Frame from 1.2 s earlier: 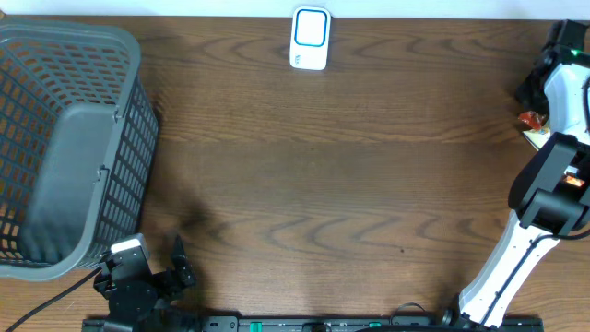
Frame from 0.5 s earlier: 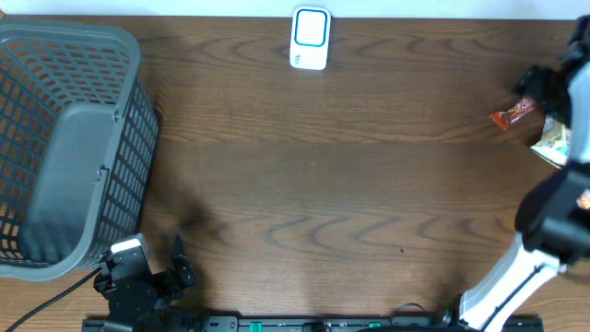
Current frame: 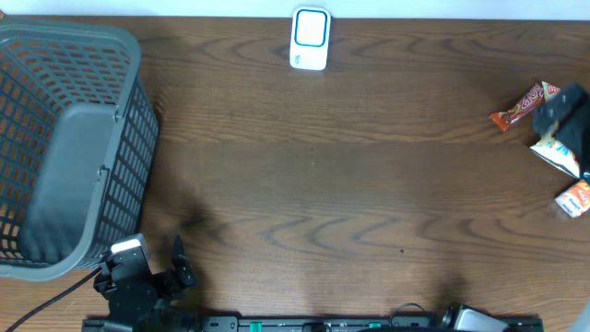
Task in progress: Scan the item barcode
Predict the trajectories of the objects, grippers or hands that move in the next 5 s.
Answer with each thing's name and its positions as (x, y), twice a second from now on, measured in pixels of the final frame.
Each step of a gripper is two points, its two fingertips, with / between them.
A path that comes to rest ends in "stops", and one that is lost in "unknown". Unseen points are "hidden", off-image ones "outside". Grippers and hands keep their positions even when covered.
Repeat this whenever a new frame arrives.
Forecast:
robot's left gripper: (124, 256)/(176, 240) (124, 256)/(175, 240) (124, 256)/(175, 240) (124, 256)/(176, 240) (124, 256)/(175, 240) (124, 256)/(175, 240) (124, 256)/(175, 240) (138, 206)/(185, 194) (151, 188)/(199, 182) (159, 190)/(207, 188) (159, 190)/(207, 188)
robot's right gripper: (538, 109)/(588, 150) (542, 188)/outside (498, 219)/(564, 232) (479, 193)/(536, 203) (455, 177)/(502, 186) (444, 183)/(489, 192) stops

